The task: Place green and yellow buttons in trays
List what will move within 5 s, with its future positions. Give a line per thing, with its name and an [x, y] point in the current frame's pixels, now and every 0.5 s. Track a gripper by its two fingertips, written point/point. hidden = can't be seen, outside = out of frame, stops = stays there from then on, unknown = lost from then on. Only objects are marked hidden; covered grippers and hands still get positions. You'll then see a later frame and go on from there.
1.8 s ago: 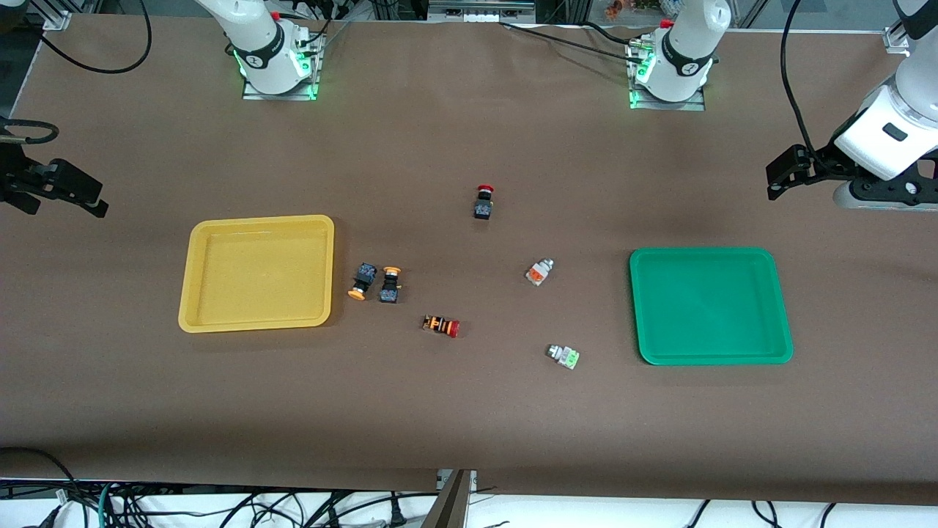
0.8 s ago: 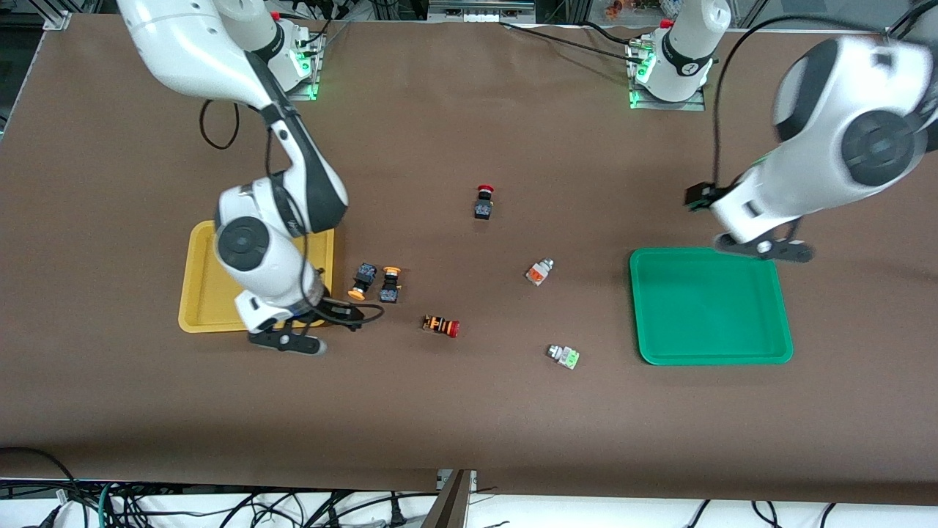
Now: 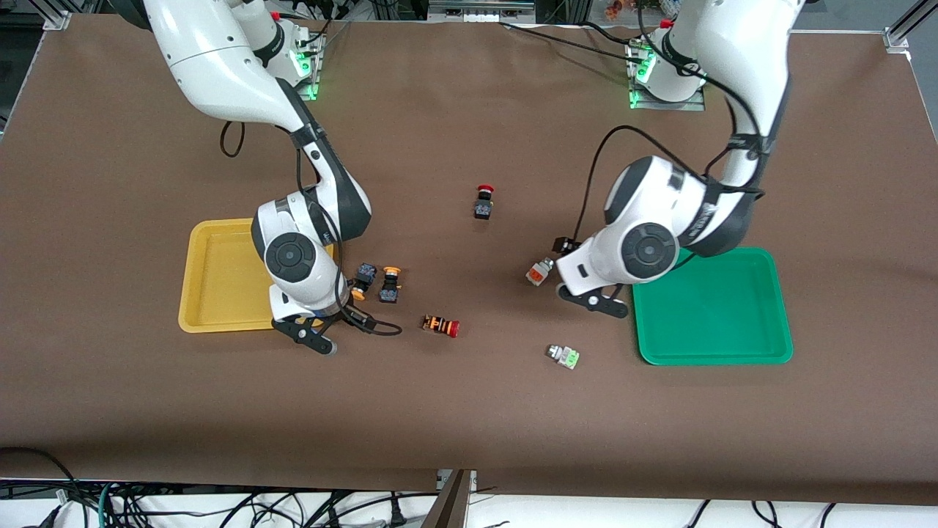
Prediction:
black button with yellow cap: [362, 280] hidden hidden hidden hidden [362, 280] [354, 283] [272, 290] [203, 292] [215, 289] [239, 287]
robot's left gripper: [563, 252]/[604, 265] [519, 258]/[556, 272] [523, 264]/[558, 279] [525, 264]/[558, 278] [530, 265]/[545, 272] [573, 269]/[591, 275] [671, 286]/[689, 293] [690, 293]/[706, 301] [674, 289]/[691, 300] [654, 298]/[689, 322] [626, 313]/[656, 346]
robot's right gripper: [332, 311]/[364, 328] [332, 304]/[361, 325] [352, 280]/[382, 300] [351, 272]/[380, 292] [342, 274]/[370, 295] [346, 281]/[363, 294] [361, 290]/[371, 298] [259, 300]/[272, 307] [188, 306]/[202, 311] [215, 303]/[227, 307] [232, 292]/[244, 296]

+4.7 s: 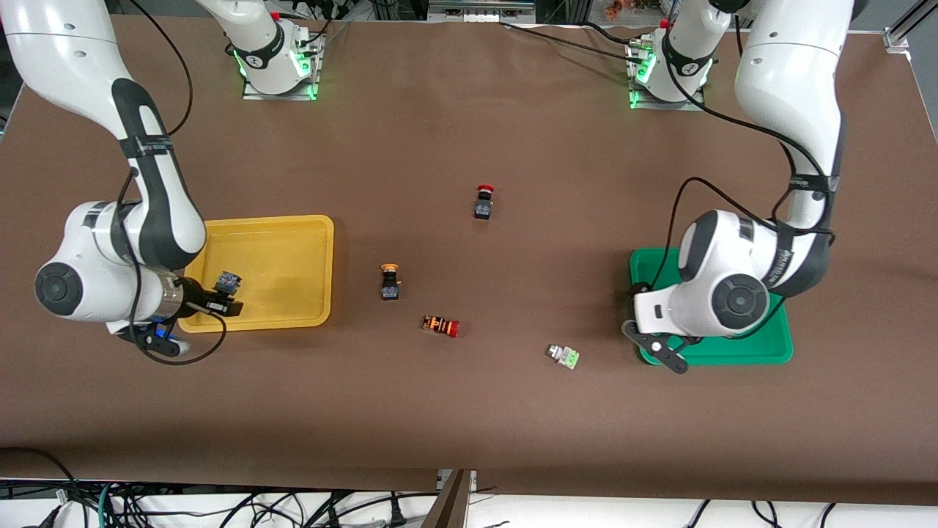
black button with yellow cap: [223, 287] [250, 287] [251, 289] [249, 290] [249, 290] [249, 290] [249, 290] hidden hidden hidden hidden
black button with yellow cap: [388, 280] [388, 280] [388, 280] [388, 280] [388, 280] [388, 280] [385, 280] [356, 278] [328, 277] [304, 276] [298, 276]
white button with green block: [563, 355] [563, 355] [563, 355] [563, 355] [577, 353] [592, 351] [610, 348] [648, 337] [687, 327] [718, 318] [718, 318]
robot's left gripper: [635, 302]/[670, 329] [620, 315]/[645, 351] [577, 329]/[584, 370] [568, 340]/[571, 379] [564, 339]/[567, 376] [566, 351]/[568, 371] [618, 339]/[623, 360] [721, 311]/[729, 330] [718, 310]/[725, 328] [725, 306]/[741, 345] [753, 269]/[784, 306]
robot's right gripper: [222, 299]/[234, 304] [231, 287]/[250, 294] [225, 285]/[257, 299] [312, 276]/[344, 293] [355, 282]/[387, 296] [375, 284]/[405, 296] [379, 290]/[395, 296] [339, 297]/[357, 301] [290, 290]/[309, 294] [286, 284]/[305, 289] [224, 285]/[265, 294]

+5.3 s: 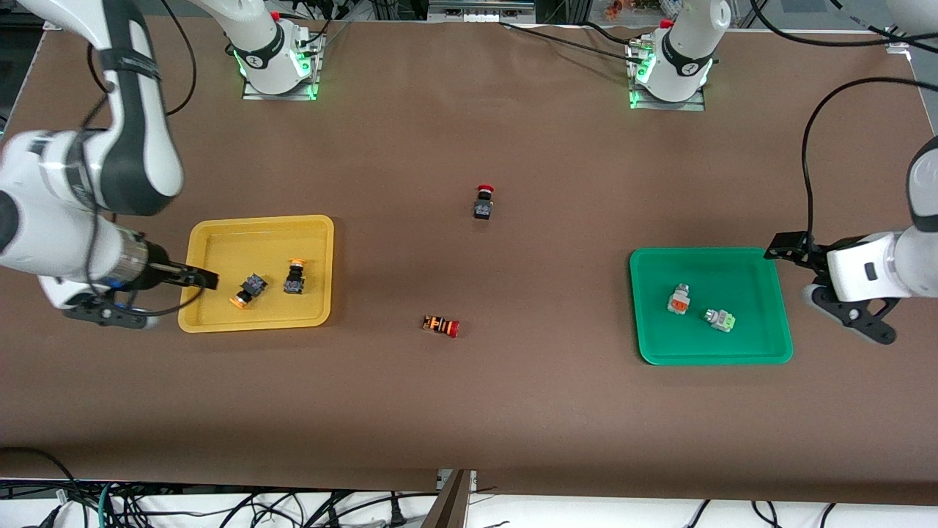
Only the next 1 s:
robot's left gripper: [767, 254]/[810, 282] [778, 218]/[837, 211] [787, 191]/[843, 181]
robot's right gripper: [173, 277]/[217, 285] [103, 237]/[156, 244] [98, 212]/[151, 219]

